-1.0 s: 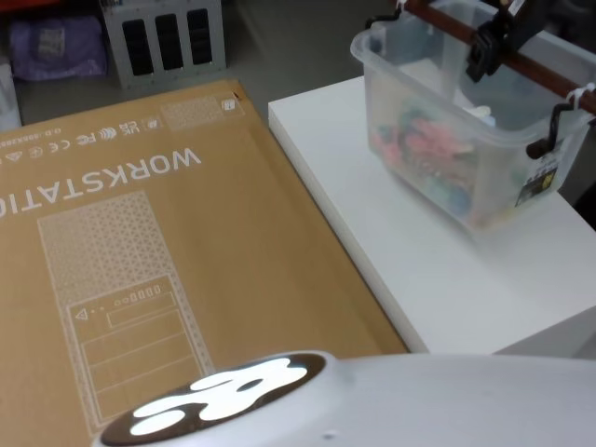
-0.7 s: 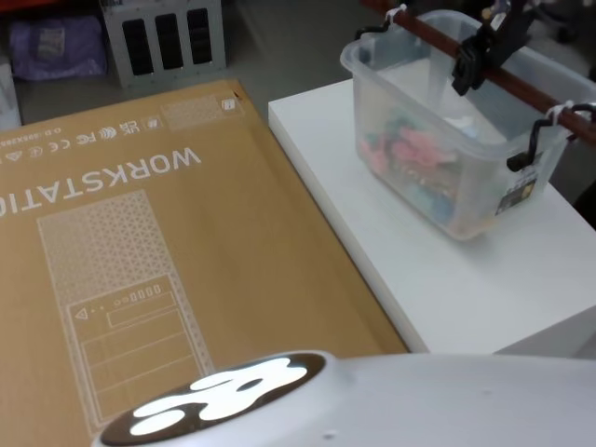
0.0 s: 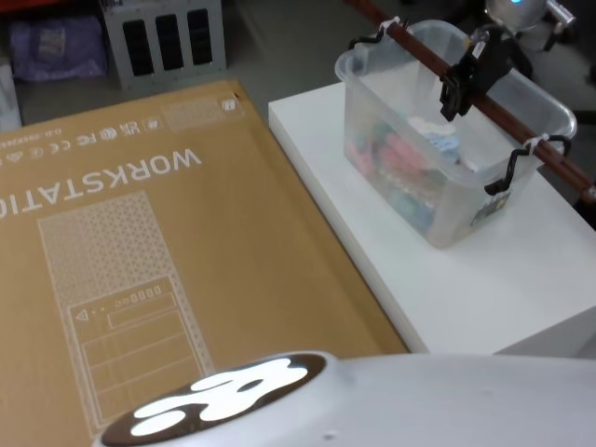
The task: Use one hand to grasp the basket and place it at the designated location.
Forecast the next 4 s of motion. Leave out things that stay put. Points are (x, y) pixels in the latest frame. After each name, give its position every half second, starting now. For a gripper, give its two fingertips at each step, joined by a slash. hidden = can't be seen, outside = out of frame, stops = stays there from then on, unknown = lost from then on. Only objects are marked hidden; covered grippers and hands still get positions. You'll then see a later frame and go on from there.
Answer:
black robot gripper: (448, 117)/(459, 111) (447, 121)/(458, 114) (438, 126)/(468, 112) (431, 127)/(477, 107) (431, 113)/(481, 90) (433, 90)/(484, 66) (442, 63)/(493, 38) (450, 51)/(501, 26) (452, 49)/(503, 24)

